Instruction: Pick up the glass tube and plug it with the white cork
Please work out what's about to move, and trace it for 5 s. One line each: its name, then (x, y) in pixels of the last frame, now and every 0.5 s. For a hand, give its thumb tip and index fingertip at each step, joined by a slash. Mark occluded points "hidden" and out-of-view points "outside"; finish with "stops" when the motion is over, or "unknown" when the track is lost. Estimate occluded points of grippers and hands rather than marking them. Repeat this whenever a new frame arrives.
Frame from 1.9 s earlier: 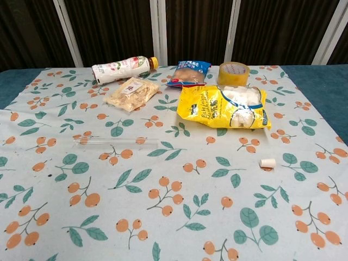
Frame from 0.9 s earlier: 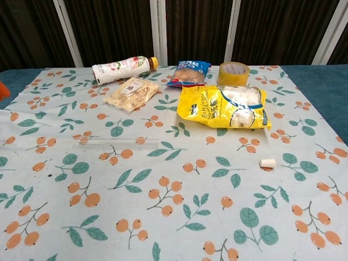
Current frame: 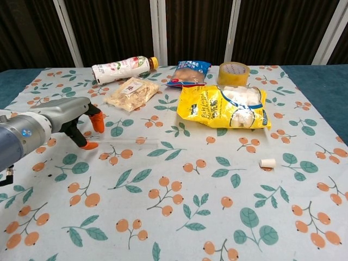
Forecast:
clear glass tube: (116, 144) (116, 144) (119, 142) (122, 140) (125, 128) (123, 113) (119, 98) (116, 84) (113, 75) stops
left robot hand: (98, 145)/(102, 132) (111, 147)/(113, 137) (114, 145)/(116, 137) (117, 143)/(119, 135) (119, 131)/(121, 123) (115, 119)/(116, 110) (110, 105)/(112, 97) (107, 91)/(108, 82) (104, 83)/(105, 74) (105, 80)/(106, 72) (106, 81)/(107, 72)
right robot hand: outside outside outside outside outside outside outside (302, 149)/(284, 115) (279, 166)/(271, 150) (275, 169)/(269, 154) (273, 171)/(268, 156)

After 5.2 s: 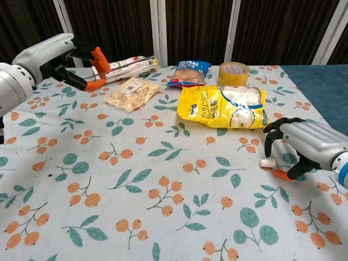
clear glass tube: (115, 74) (116, 74) (119, 73) (140, 77) (156, 74) (164, 74) (170, 76) (173, 79) (175, 81) (177, 82) (181, 82)
white cork: (268, 163) (267, 165) (267, 151) (279, 96) (264, 56) (248, 42) (238, 45) (236, 50) (234, 51) (234, 53) (233, 54)
left robot hand: (107, 82)/(108, 72) (108, 81)/(109, 72) (110, 80)/(112, 72) (130, 86)/(132, 77) (147, 82)/(148, 74) (155, 83)/(155, 74) (161, 84)/(161, 76) (165, 87)/(164, 80) (168, 88)/(167, 81) (169, 90)/(168, 82) (172, 90)/(171, 82)
right robot hand: (272, 172)/(268, 157) (269, 171)/(268, 160) (270, 158)/(268, 146) (280, 103)/(280, 91) (266, 64)/(264, 50) (250, 50)/(247, 36) (240, 53)/(237, 39) (238, 57)/(236, 44) (236, 59)/(234, 45) (237, 60)/(234, 47) (235, 61)/(233, 48)

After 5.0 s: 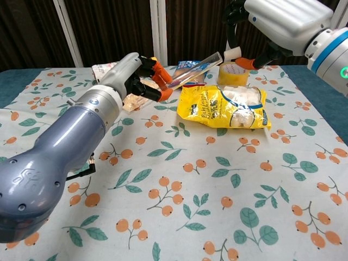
clear glass tube: (181, 82) (182, 83) (184, 83) (186, 83) (187, 84) (186, 84) (184, 84) (184, 83) (186, 82) (188, 82) (191, 83)
white cork: (233, 54) (231, 54) (231, 54) (231, 54) (231, 55) (230, 55) (229, 56) (227, 57) (226, 55) (229, 55) (235, 63)
left robot hand: (172, 90)/(171, 82) (174, 90)/(172, 83) (176, 92)/(175, 84) (179, 93)/(178, 86) (180, 94)/(178, 86) (178, 94)/(177, 86) (177, 94)/(174, 87) (177, 93)/(175, 87) (179, 91)/(176, 85) (181, 91)/(179, 84) (184, 90)/(181, 83)
right robot hand: (235, 61)/(233, 48) (234, 61)/(231, 48) (233, 61)/(231, 48) (232, 61)/(230, 48) (232, 62)/(230, 49) (231, 62)/(229, 49) (230, 63)/(228, 50) (229, 63)/(226, 51) (227, 62)/(224, 49) (228, 63)/(223, 49) (227, 67)/(214, 39)

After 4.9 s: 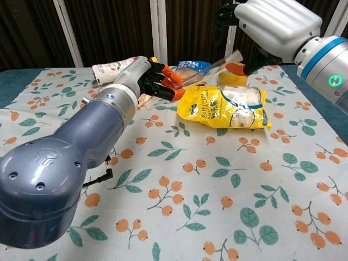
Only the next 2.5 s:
clear glass tube: (191, 82) (189, 87) (186, 103) (177, 129) (164, 144) (160, 151)
white cork: (234, 58) (238, 82) (234, 101) (224, 130) (210, 145) (204, 150)
left robot hand: (184, 90)/(182, 83) (183, 91)/(180, 84) (178, 107)/(177, 99) (169, 132)/(168, 124) (158, 147)/(156, 138) (144, 145)/(143, 132)
right robot hand: (226, 66)/(216, 45) (233, 69)/(211, 18) (243, 67)/(221, 17) (251, 63)/(229, 14) (254, 63)/(233, 13) (260, 68)/(241, 16)

